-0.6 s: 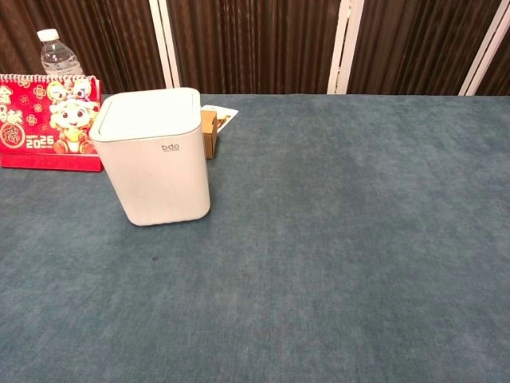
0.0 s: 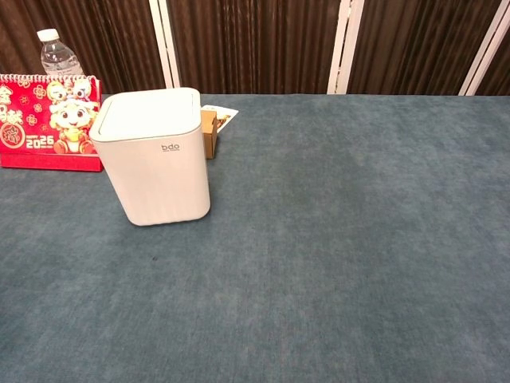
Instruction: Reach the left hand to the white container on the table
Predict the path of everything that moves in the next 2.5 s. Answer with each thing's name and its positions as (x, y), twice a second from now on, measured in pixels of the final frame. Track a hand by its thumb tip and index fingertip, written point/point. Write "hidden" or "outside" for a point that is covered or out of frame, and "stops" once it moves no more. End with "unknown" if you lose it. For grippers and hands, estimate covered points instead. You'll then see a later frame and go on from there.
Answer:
white lidded bin: (154, 155) (154, 155) (154, 155) (153, 154) (155, 154) (154, 130)
left robot hand: outside (82, 175)/(124, 107) (128, 181)/(165, 118) (143, 188)/(176, 126) (147, 177)/(179, 117) (57, 152)/(104, 72)

